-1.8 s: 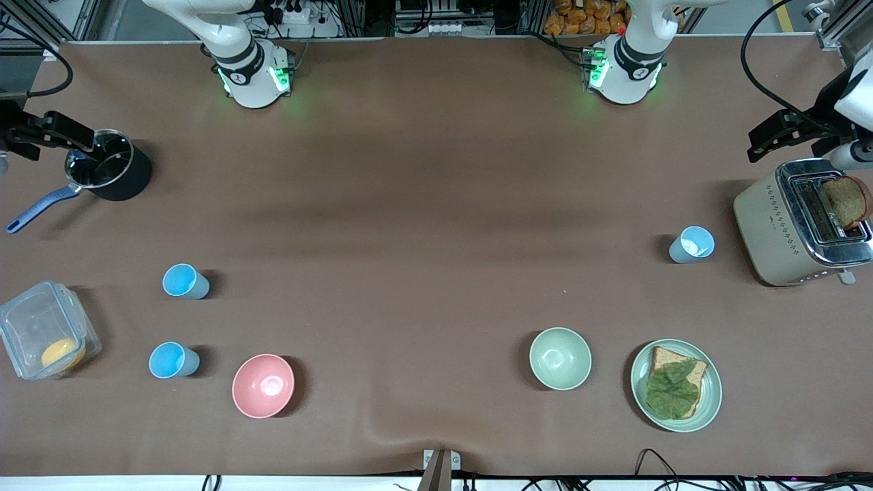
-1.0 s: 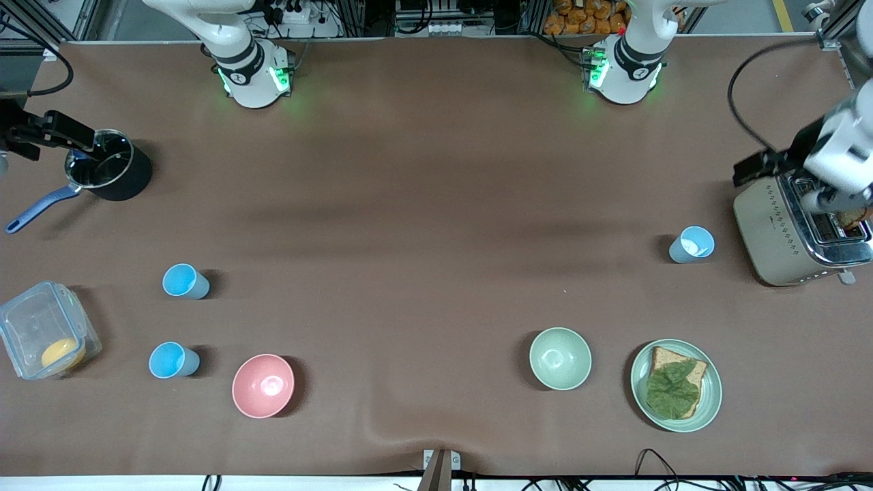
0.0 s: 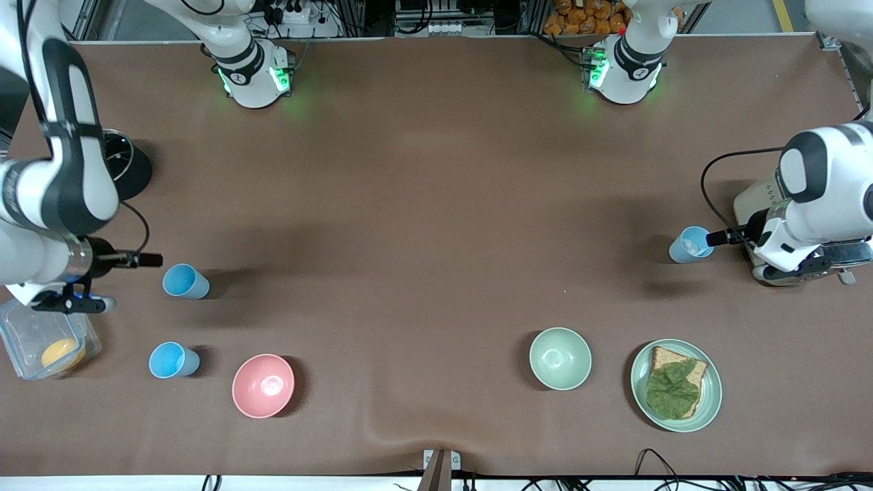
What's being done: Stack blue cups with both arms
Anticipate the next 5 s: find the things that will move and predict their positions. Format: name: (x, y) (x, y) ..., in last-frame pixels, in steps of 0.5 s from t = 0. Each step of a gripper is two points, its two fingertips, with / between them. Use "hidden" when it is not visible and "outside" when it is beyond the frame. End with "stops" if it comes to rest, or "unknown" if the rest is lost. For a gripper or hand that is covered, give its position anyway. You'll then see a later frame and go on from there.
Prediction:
bright blue cup: (186, 282) (186, 282) (186, 282) (186, 282) (185, 278) (184, 271) (183, 264) (187, 262) (207, 262) (253, 250) (312, 240)
pale blue cup: (692, 245) (692, 245) (692, 245) (687, 246) (645, 245) (572, 241) (501, 237) (450, 235) (438, 235) stops
robot's left gripper: (710, 242)/(748, 234) (696, 245)/(732, 238) (692, 245)/(722, 239) (700, 243)/(708, 242) (684, 238)/(686, 238) (606, 233)/(607, 233) (513, 231)/(514, 231) (461, 228)/(462, 227) (444, 233)/(459, 228) (447, 231)/(482, 217) (565, 237)/(607, 222)
robot's right gripper: (115, 258)/(157, 261) (117, 269)/(151, 274) (139, 277)/(171, 281) (165, 278)/(183, 280) (178, 281)/(179, 281) (167, 278)/(168, 278) (172, 266)/(173, 266) (175, 263)/(177, 263) (195, 262)/(197, 263) (237, 248)/(238, 248) (314, 231)/(316, 232)

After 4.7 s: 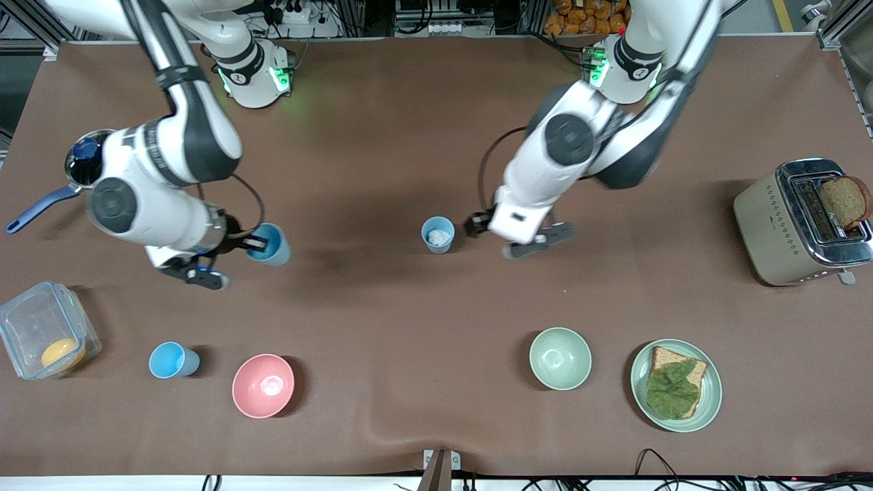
bright blue cup: (269, 245) (334, 237) (400, 229) (438, 225) stops
robot's left gripper: (477, 234)/(515, 219) (618, 235)/(664, 222) (708, 202)/(761, 195) (726, 183)/(783, 178) (736, 187)/(796, 186) (739, 182)/(798, 181) (743, 179)/(801, 174) (752, 178)/(810, 172) (754, 177)/(812, 170) (762, 172)/(820, 164) (765, 171)/(823, 163)
robot's right gripper: (259, 243)/(261, 243) (351, 224)/(353, 225) (423, 215)/(424, 216) (423, 222)/(424, 223) (424, 226)/(425, 227) (413, 222)/(436, 230) (303, 252)/(343, 262) (165, 239)/(212, 241) (107, 187)/(160, 185) (68, 183)/(124, 179) (49, 182)/(107, 180)

